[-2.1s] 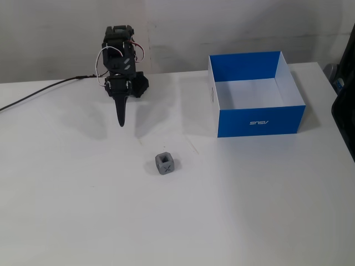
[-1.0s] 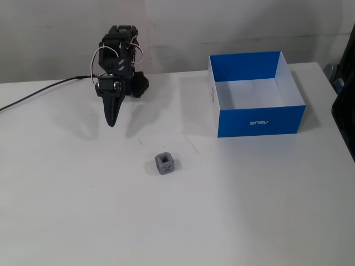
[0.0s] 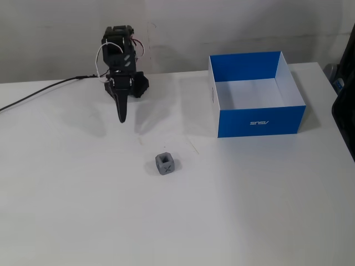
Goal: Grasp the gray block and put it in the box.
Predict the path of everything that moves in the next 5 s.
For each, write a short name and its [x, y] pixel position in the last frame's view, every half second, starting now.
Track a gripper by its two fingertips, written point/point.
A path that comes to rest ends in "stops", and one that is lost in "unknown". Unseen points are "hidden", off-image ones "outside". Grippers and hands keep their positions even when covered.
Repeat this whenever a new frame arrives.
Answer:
gray block: [165, 163] [165, 163] [165, 163] [165, 163] [165, 163] [165, 163] [165, 163] [165, 163] [165, 163] [162, 164] [156, 164]
black robot gripper: [121, 122]/[123, 122] [123, 113]/[133, 112] [123, 107]/[142, 104] [120, 110]/[146, 107] [120, 119]/[150, 115] [135, 126]/[166, 121] [146, 139]/[178, 134] [150, 146]/[183, 142] [150, 153]/[182, 149] [148, 157]/[177, 155] [145, 160]/[169, 159]

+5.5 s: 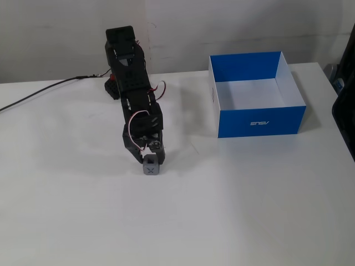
gray block: [151, 165] [160, 147] [168, 130] [177, 113] [209, 80] [230, 58] [242, 48] [241, 71] [227, 110] stops
black robot gripper: [143, 163]/[161, 163] [151, 145]/[169, 146] [160, 126]/[177, 129] [169, 108]/[185, 112] [199, 76]/[216, 78] [220, 54]/[238, 54] [232, 45]/[250, 44] [242, 48]/[261, 47] [240, 60]/[256, 61] [232, 70]/[236, 70] [199, 103]/[201, 103]

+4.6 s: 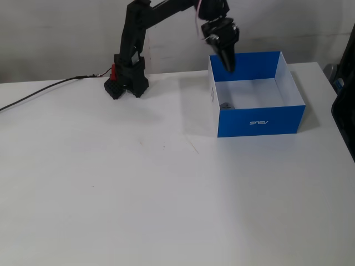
black robot gripper: [230, 71]/[232, 71] [191, 110]/[193, 110] [159, 113]/[160, 113] [126, 116]/[128, 116] [123, 123]/[125, 122] [120, 129]/[123, 128] [119, 126]/[121, 125] [122, 125]/[123, 125] [125, 125]/[126, 125] stops

